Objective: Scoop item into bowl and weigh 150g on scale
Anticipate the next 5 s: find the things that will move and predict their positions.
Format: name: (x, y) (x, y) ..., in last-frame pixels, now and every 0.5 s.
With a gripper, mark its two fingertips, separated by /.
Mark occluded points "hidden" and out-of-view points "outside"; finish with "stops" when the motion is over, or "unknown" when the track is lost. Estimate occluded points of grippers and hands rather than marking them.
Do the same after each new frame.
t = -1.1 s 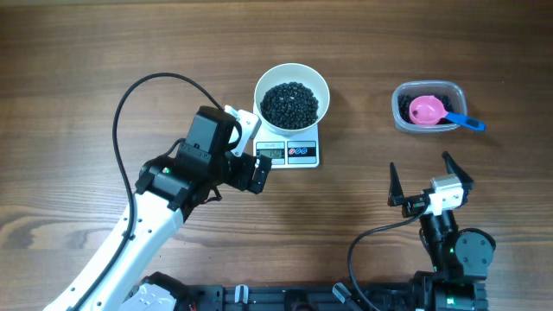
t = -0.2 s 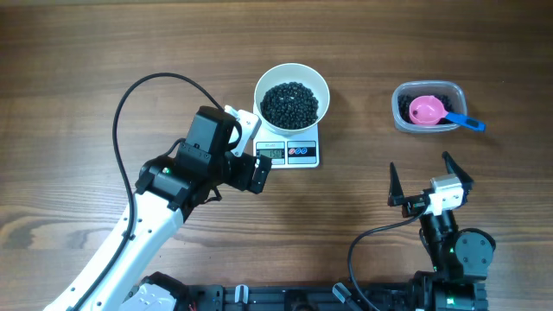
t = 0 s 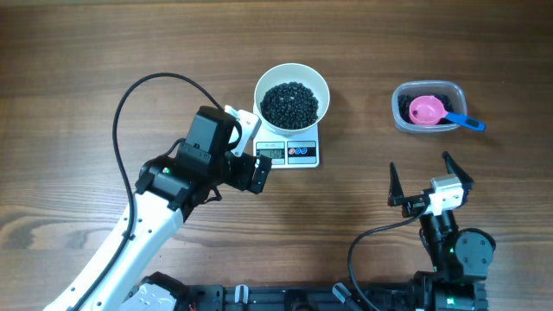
robot's left gripper: (231, 148)/(270, 166) (231, 148)/(270, 166) (231, 148)/(270, 166) (225, 142)/(267, 157) (166, 142)/(215, 142) (137, 165)/(187, 163) (125, 171)/(173, 164) (128, 166)/(175, 161) (131, 162)/(177, 158) (139, 161)/(184, 159) (147, 163)/(189, 161)

